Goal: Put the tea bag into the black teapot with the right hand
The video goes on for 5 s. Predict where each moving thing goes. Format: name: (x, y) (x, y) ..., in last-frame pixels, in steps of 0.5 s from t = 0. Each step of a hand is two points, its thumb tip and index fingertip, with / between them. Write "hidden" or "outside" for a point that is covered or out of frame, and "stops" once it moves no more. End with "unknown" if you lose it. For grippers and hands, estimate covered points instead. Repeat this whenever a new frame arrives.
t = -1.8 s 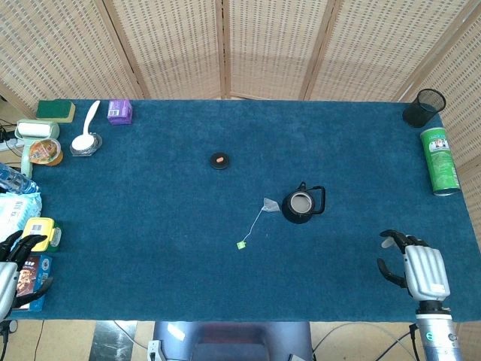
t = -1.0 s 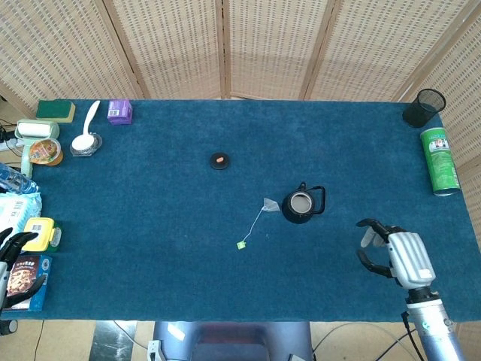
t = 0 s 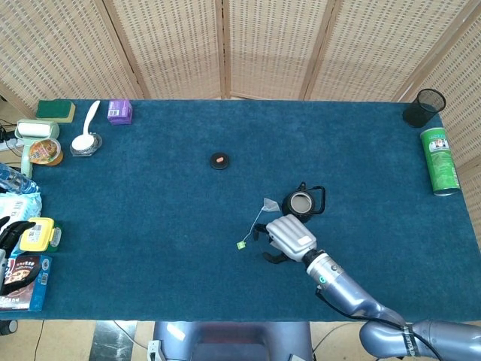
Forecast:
left robot hand: (39, 265)/(35, 223) (37, 265)/(33, 223) (33, 265)/(28, 224) (28, 267)/(21, 224) (25, 268)/(18, 226) (22, 270)/(15, 228) (21, 271)/(14, 229) (21, 271)/(14, 229) (21, 271)/(14, 229) (21, 271)/(14, 229) (26, 271)/(19, 229)
right robot hand: (264, 254)/(255, 238) (255, 252)/(248, 237) (249, 250)/(243, 236) (245, 249)/(239, 237) (243, 249)/(237, 238) (241, 250)/(236, 241) (241, 249)/(238, 241) (242, 249)/(239, 241) (243, 247)/(241, 241) (245, 244)/(243, 239) (246, 241)/(244, 237)

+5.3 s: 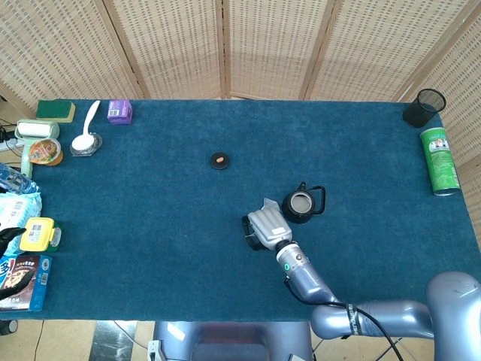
tea bag with string and tag: (270, 206) (267, 217) (256, 225) (263, 216) (277, 202) (294, 188) (302, 194) (302, 199) (300, 202) hidden (300, 205)
left robot hand: (32, 272)/(26, 229) (40, 275)/(36, 233) (38, 277)/(34, 235) (38, 276)/(33, 235) (36, 275)/(31, 234) (36, 275)/(31, 234) (37, 275)/(33, 233) (38, 275)/(35, 234) (38, 276)/(34, 235) (35, 278)/(30, 237) (34, 279)/(29, 238)
right robot hand: (247, 238)/(246, 234) (253, 225)/(253, 220) (256, 211)/(256, 207) (268, 199)/(268, 195) (287, 181)/(289, 177) (305, 174)/(308, 169) (314, 175)/(316, 171) (314, 187)/(316, 182) (304, 205)/(305, 201) (291, 227)/(291, 222) (295, 237)/(287, 204)

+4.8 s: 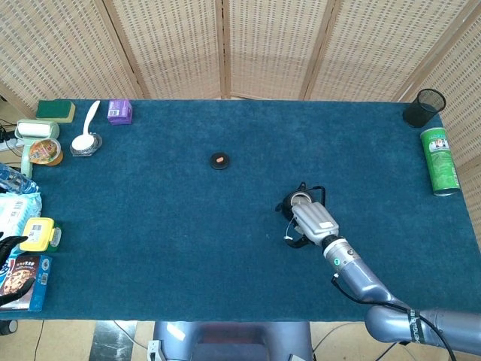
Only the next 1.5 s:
left robot hand: (33, 279)/(28, 238) (35, 280)/(30, 239) (41, 284)/(37, 244) (48, 289)/(43, 249)
right robot hand: (286, 241)/(276, 210) (308, 231)/(304, 194) (356, 226)/(359, 203) (384, 248)/(389, 228)

